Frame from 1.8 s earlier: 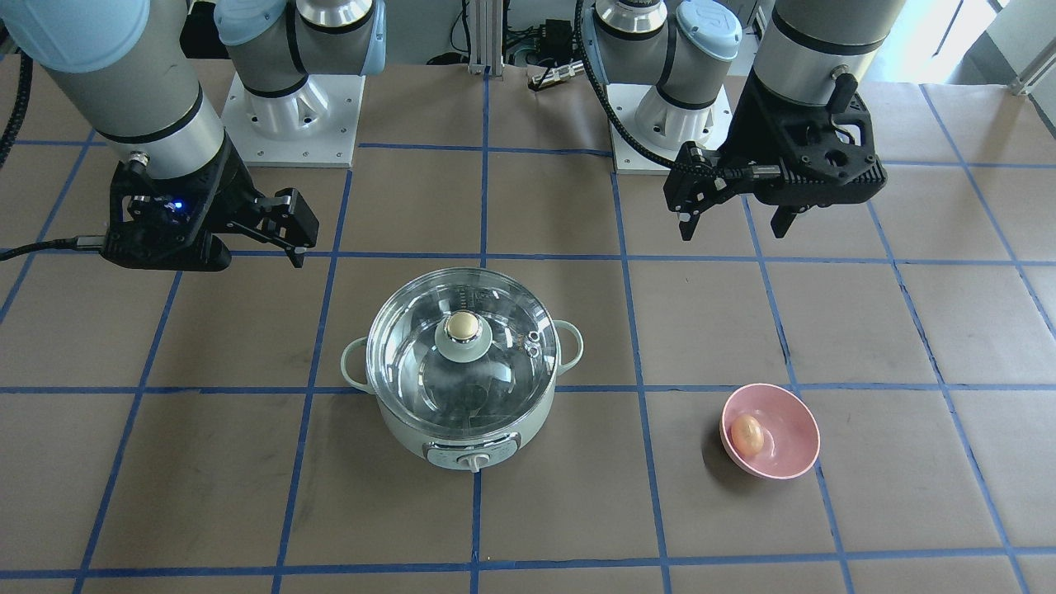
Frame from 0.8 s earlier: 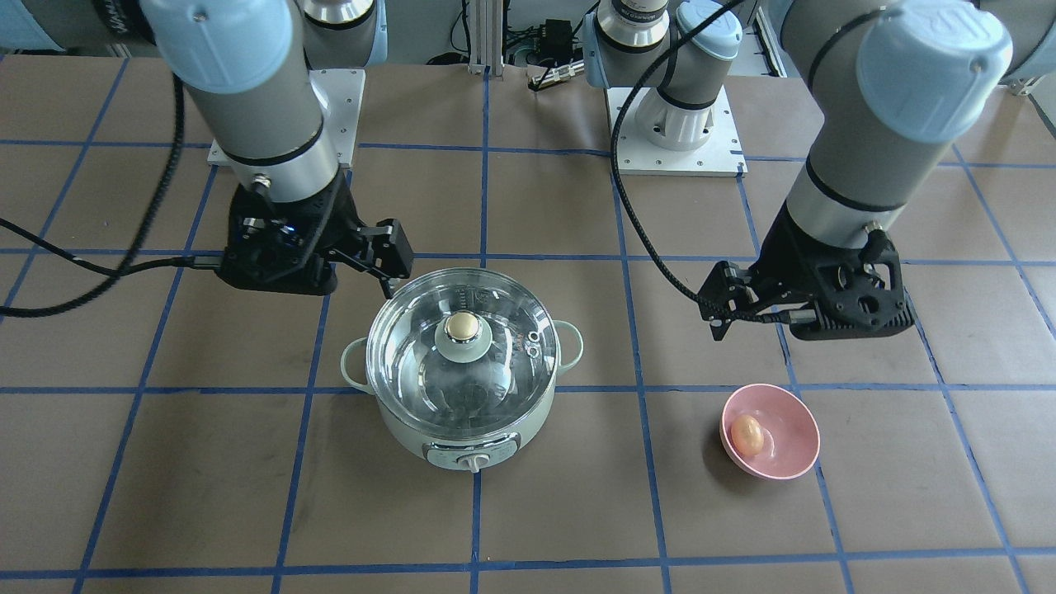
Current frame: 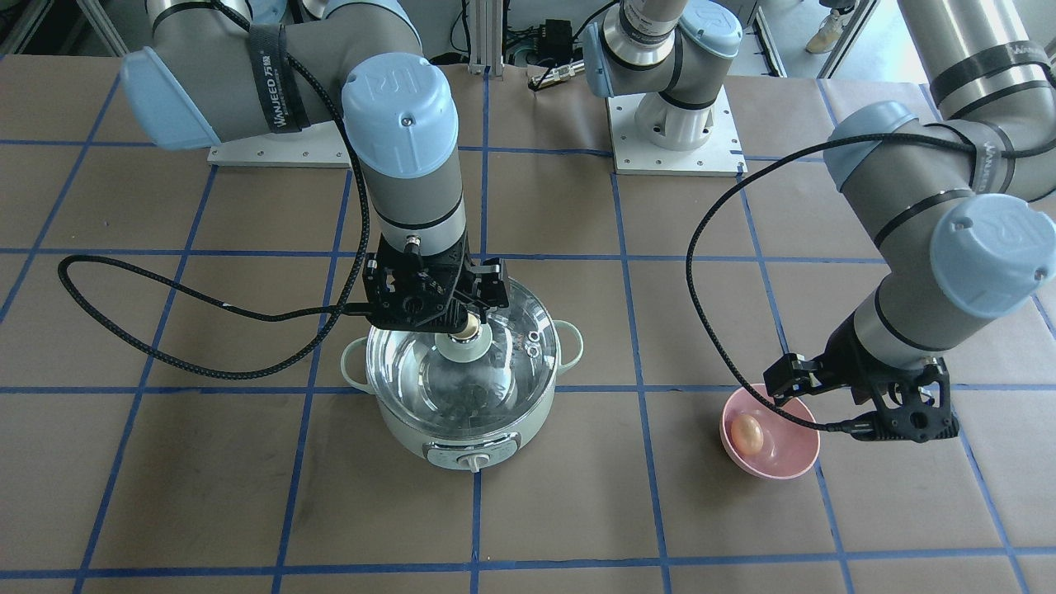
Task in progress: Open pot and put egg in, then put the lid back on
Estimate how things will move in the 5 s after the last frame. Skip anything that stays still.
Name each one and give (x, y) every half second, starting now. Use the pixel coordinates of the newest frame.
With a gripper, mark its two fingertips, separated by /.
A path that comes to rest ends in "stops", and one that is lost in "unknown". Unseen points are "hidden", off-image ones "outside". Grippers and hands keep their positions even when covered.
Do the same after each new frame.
glass pot lid with knob: (462, 348) (462, 348) (462, 348) (462, 347) (461, 344) (441, 337) (353, 341) (249, 352) (200, 353) (170, 351) (171, 351)
brown egg: (747, 436) (747, 436) (747, 436) (747, 436) (747, 436) (750, 437) (753, 437) (755, 437) (757, 420) (759, 396) (643, 379)
robot's left gripper: (851, 399)/(779, 402) (828, 418)/(765, 420) (817, 425)/(758, 430) (801, 420)/(745, 428) (785, 414)/(733, 422) (784, 421)/(731, 429) (778, 426)/(728, 434) (765, 430)/(735, 434) (768, 429)/(741, 432) (769, 391)/(737, 393) (656, 359)/(618, 360)
robot's right gripper: (488, 317)/(415, 315) (494, 330)/(423, 327) (504, 337)/(434, 334) (496, 335)/(441, 333) (488, 335)/(451, 334) (474, 315)/(434, 316) (361, 319)/(316, 322) (270, 330)/(221, 335) (207, 335)/(157, 341) (197, 334)/(147, 340) (197, 333)/(148, 340)

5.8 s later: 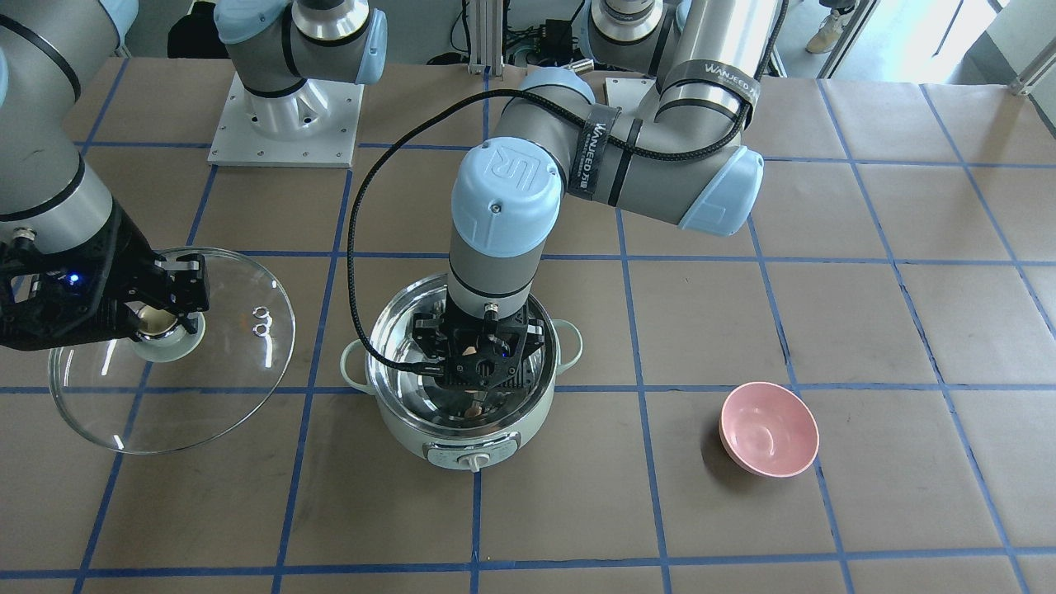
glass pot lid with knob: (172, 351) (174, 351) (176, 350) (177, 350) (177, 350) (177, 349) (178, 348) (178, 347) (189, 344) (230, 335) (325, 336)
brown egg: (469, 353) hidden hidden hidden hidden hidden hidden hidden (431, 378) (415, 373) (411, 371)
robot's left gripper: (492, 370)/(456, 369) (492, 372)/(459, 371) (486, 367)/(454, 366) (480, 366)/(449, 366) (478, 368)/(447, 368) (481, 364)/(451, 364) (478, 373)/(447, 372) (488, 372)/(436, 372) (497, 361)/(431, 359) (551, 335)/(477, 335) (694, 308)/(614, 307)
robot's right gripper: (198, 332)/(150, 340) (201, 331)/(153, 340) (202, 331)/(153, 340) (202, 331)/(154, 339) (203, 330)/(155, 339) (201, 329)/(153, 340) (203, 328)/(155, 339) (204, 327)/(156, 339) (203, 324)/(154, 336) (248, 312)/(200, 323) (368, 298)/(323, 307)

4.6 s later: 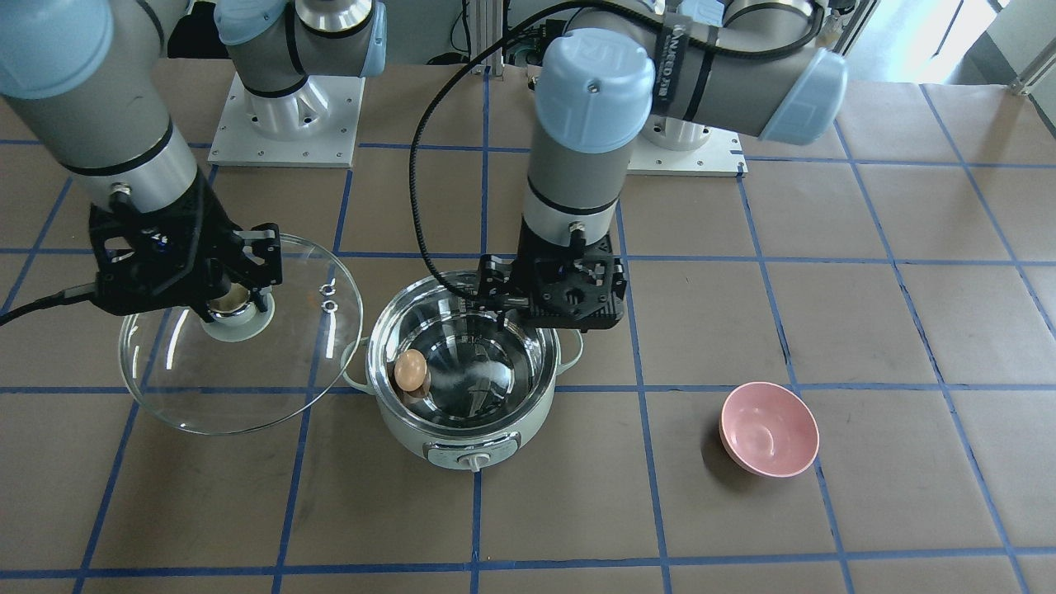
glass pot lid with knob: (241, 333) (353, 337) (465, 342) (472, 344) (473, 347) (469, 350) stops
robot's left gripper: (583, 328)/(507, 328) (728, 301)/(648, 300) (788, 266)/(707, 267) (771, 239)/(688, 240) (764, 238)/(681, 239) stops
robot's right gripper: (278, 308)/(231, 318) (401, 299)/(357, 308) (492, 316)/(452, 323) (505, 324)/(467, 330) (501, 327)/(463, 333) (496, 331)/(458, 337) (488, 334)/(451, 341) stops

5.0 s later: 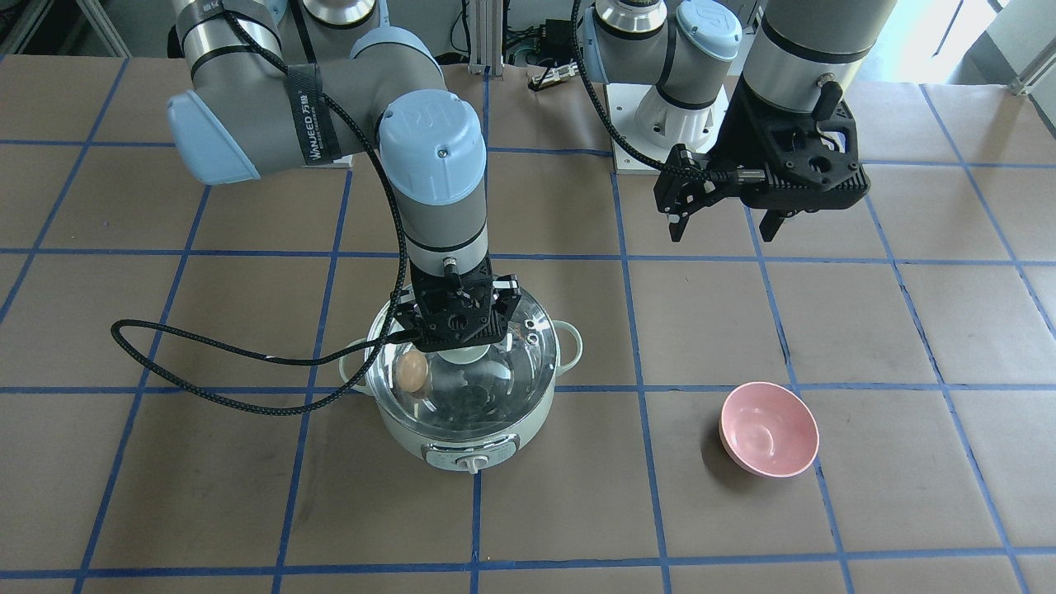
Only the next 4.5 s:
robot's right gripper: (487, 334)/(450, 340) (486, 335)/(449, 341) (487, 335)/(448, 341) (502, 324)/(432, 336) (502, 324)/(432, 335) (502, 324)/(432, 335) (464, 324)/(389, 332) (361, 302)/(281, 301) (252, 266)/(164, 260) (213, 253)/(124, 247)

